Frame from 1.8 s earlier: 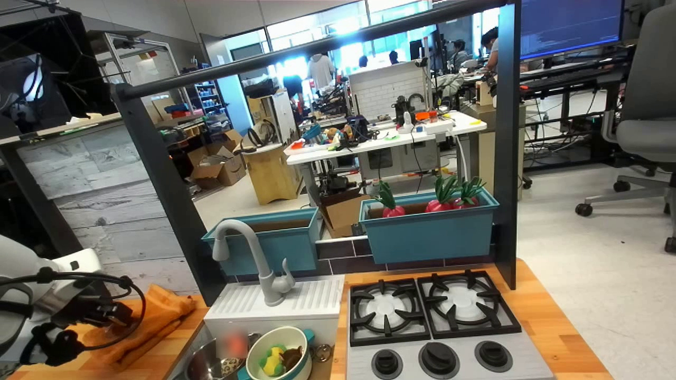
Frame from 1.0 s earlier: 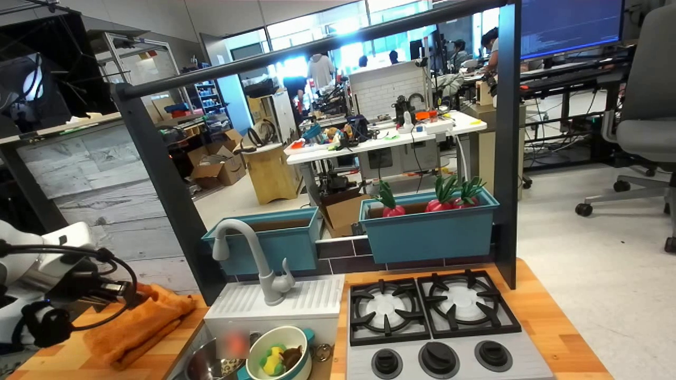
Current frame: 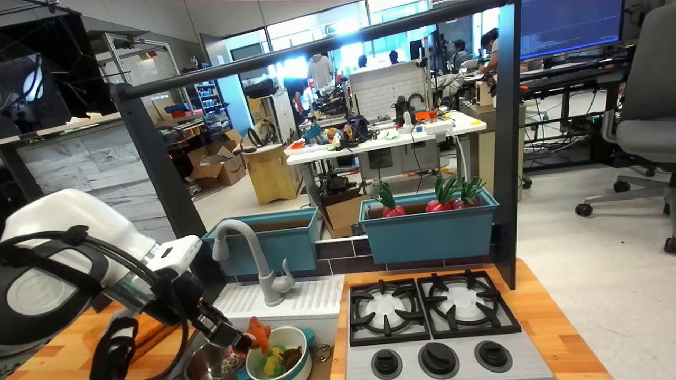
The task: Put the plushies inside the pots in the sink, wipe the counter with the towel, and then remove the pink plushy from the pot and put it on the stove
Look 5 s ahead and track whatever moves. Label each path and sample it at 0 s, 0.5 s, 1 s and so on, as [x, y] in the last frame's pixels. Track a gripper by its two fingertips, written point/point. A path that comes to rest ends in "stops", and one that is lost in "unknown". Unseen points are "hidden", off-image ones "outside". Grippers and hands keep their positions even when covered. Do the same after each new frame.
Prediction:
orange-brown plush toy: [257, 336] [268, 347] [279, 358] stops
orange towel: [137, 327] [137, 327] [137, 327] [137, 327] [137, 327] [135, 329] [126, 332] [106, 334] [77, 334] [158, 312] [142, 325]
gripper: [247, 345]/[244, 342] [242, 339]/[233, 332] [156, 293]/[134, 282] [141, 270]/[118, 258] [141, 307]/[119, 296] [155, 328]/[135, 316] [146, 344]/[130, 331] [133, 340]/[116, 335] [99, 345]/[84, 337] [181, 320]/[173, 310] [162, 329]/[155, 323]

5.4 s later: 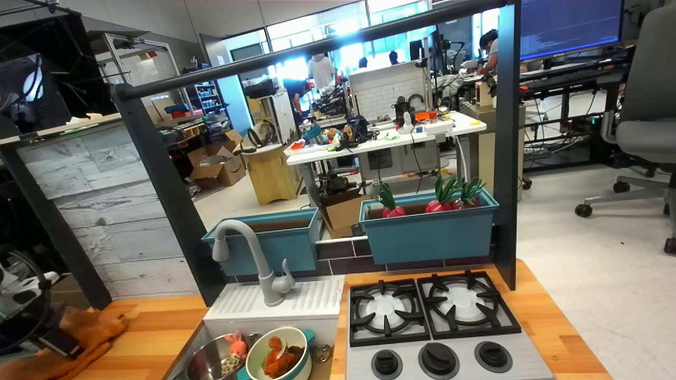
orange towel: [61, 344] [108, 334] [162, 330] [86, 341] [72, 347] [153, 341] [113, 350] [101, 350] [152, 338] [126, 338] [103, 340]
gripper: [89, 357]/[76, 354] [122, 346]/[114, 340] [179, 333]/[172, 327] [106, 360]/[91, 353] [95, 373]/[77, 359] [179, 362]/[168, 343] [121, 375]/[100, 364] outside/[52, 379] [194, 342]/[175, 334] [162, 338]/[139, 334] [105, 348]/[78, 348]

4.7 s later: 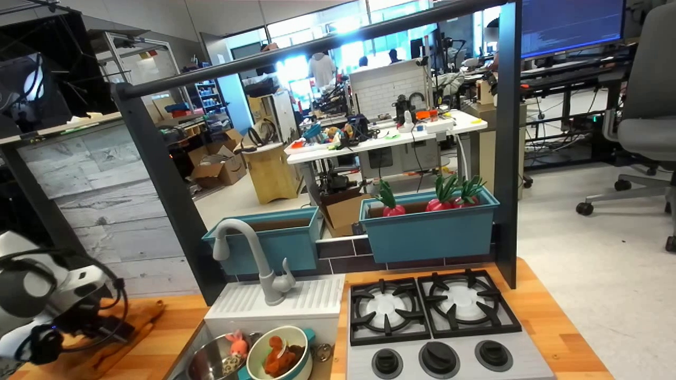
orange towel: [103, 340] [102, 340] [101, 341] [81, 347] [83, 349] [139, 339] [118, 343] [105, 343] [169, 329] [161, 331] [132, 329]
gripper: [130, 344]/[104, 343] [125, 340]/[99, 338] [198, 318]/[178, 316] [101, 356]/[73, 354] [92, 371]/[69, 362] [190, 341]/[175, 329] [123, 361]/[102, 354] [126, 354]/[105, 349] [213, 330]/[198, 325] [181, 332]/[163, 332] [129, 332]/[117, 331]

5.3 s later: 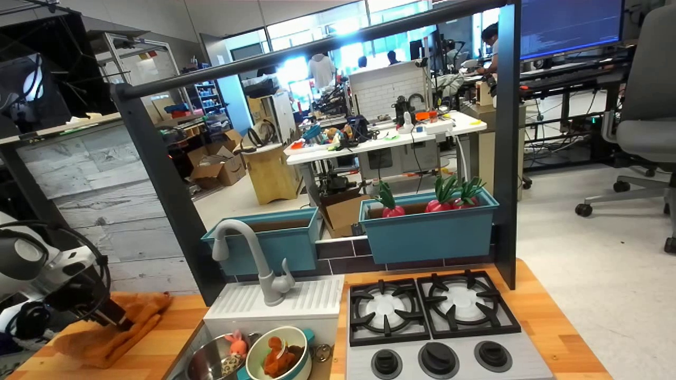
pink plush toy: [237, 345] [237, 345] [237, 345] [237, 345] [237, 345] [237, 345] [237, 345] [236, 344] [230, 323] [260, 280] [319, 297]
gripper: [129, 326]/[115, 324] [136, 283]/[117, 281] [200, 297]/[189, 294] [195, 299]/[184, 296] [225, 326]/[213, 324] [244, 335]/[231, 330] [236, 332]/[230, 329] [232, 328]/[231, 328] [223, 296]/[222, 296] [258, 257]/[258, 256] [310, 270]/[310, 270]

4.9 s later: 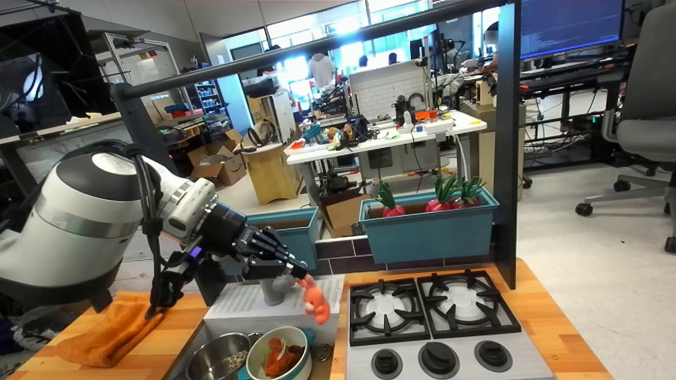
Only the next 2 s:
pink plush toy: [315, 301] [350, 275] [379, 283] [394, 298] [397, 302]
gripper: [304, 272]/[304, 271] [343, 246]/[343, 245] [371, 238]/[372, 236] [373, 245]/[377, 227] [318, 248]/[324, 212]

